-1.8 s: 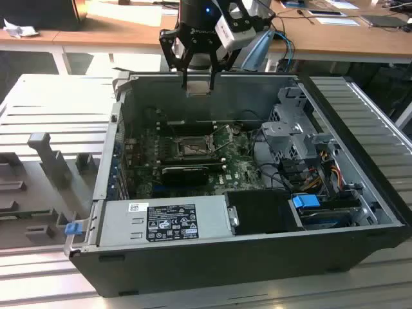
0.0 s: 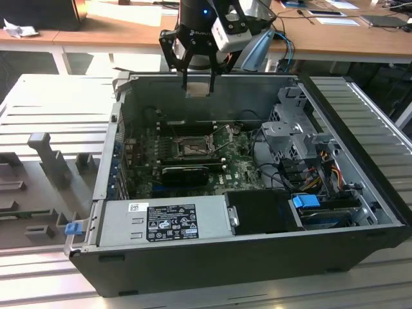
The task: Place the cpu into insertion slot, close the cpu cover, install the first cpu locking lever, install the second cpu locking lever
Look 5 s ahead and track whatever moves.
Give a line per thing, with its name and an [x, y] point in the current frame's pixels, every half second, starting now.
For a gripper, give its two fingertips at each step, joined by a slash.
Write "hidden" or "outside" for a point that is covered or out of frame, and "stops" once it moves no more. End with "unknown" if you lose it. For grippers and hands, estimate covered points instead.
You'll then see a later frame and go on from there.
silver square CPU: [198, 89] [198, 90] [198, 91] [198, 92] [198, 93] [198, 94] [198, 96] [199, 97] [199, 99] [199, 100] [200, 103]
gripper: [209, 91]/[187, 89] [210, 91]/[187, 89] [210, 92]/[188, 89] [211, 93]/[189, 89] [211, 95]/[189, 90] [211, 98]/[190, 92] [211, 100]/[191, 93] [211, 102]/[192, 94] [211, 103]/[193, 95] [211, 106]/[194, 96] [210, 109]/[197, 98]

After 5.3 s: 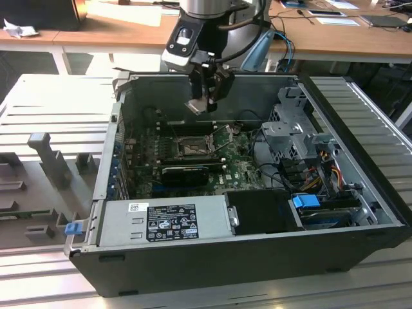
silver square CPU: [200, 105] [200, 107] [200, 108] [201, 111] [201, 113] [200, 118] [200, 124] [199, 128] [197, 132] [196, 135] [195, 139]
gripper: [210, 112]/[198, 100] [210, 113]/[199, 101] [209, 116]/[200, 103] [208, 118]/[202, 105] [207, 120]/[203, 107] [206, 125]/[203, 112] [205, 133]/[203, 120] [204, 136]/[202, 122] [203, 142]/[201, 128] [201, 146]/[199, 133] [199, 148]/[198, 134]

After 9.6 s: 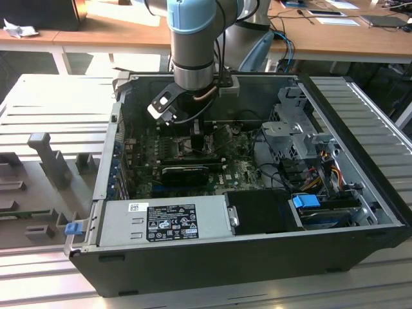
gripper: [197, 154]/[196, 139] [197, 151]/[197, 138] [197, 145]/[197, 143] [197, 143]/[197, 142] [197, 142]/[197, 141] [200, 141]/[200, 141] [201, 137]/[201, 137] [201, 131]/[201, 131] [205, 130]/[205, 130] [213, 130]/[213, 130] [218, 130]/[218, 129]

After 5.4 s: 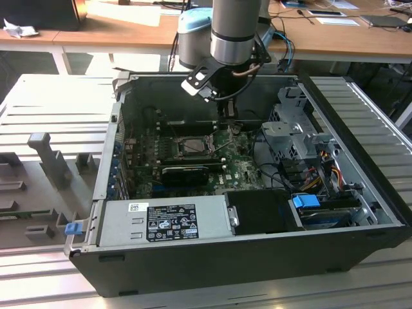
metal CPU cover frame: [221, 138] [221, 138] [221, 138] [221, 138] [221, 138] [221, 138] [221, 138] [221, 137] [218, 135] [214, 135] [211, 135]
gripper: [222, 130]/[222, 129] [226, 129]/[226, 129] [231, 129]/[231, 129] [234, 129]/[234, 129] [236, 130]/[236, 129] [239, 130]/[239, 130] [239, 132]/[239, 132] [236, 133]/[236, 133] [233, 133]/[233, 133] [228, 133]/[228, 133] [222, 133]/[222, 133]

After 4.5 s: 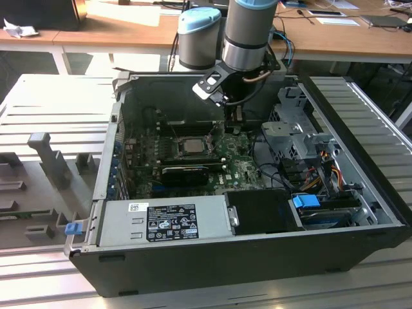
metal CPU cover frame: [214, 135] [211, 135] [207, 136] [201, 141] [196, 145] stops
gripper: [228, 133]/[228, 133] [222, 133]/[222, 133] [218, 133]/[218, 133] [215, 133]/[215, 133] [214, 136]/[214, 136] [208, 138]/[208, 138] [204, 138]/[204, 138] [200, 138]/[200, 138] [198, 138]/[198, 138] [198, 137]/[198, 137] [198, 133]/[198, 133]

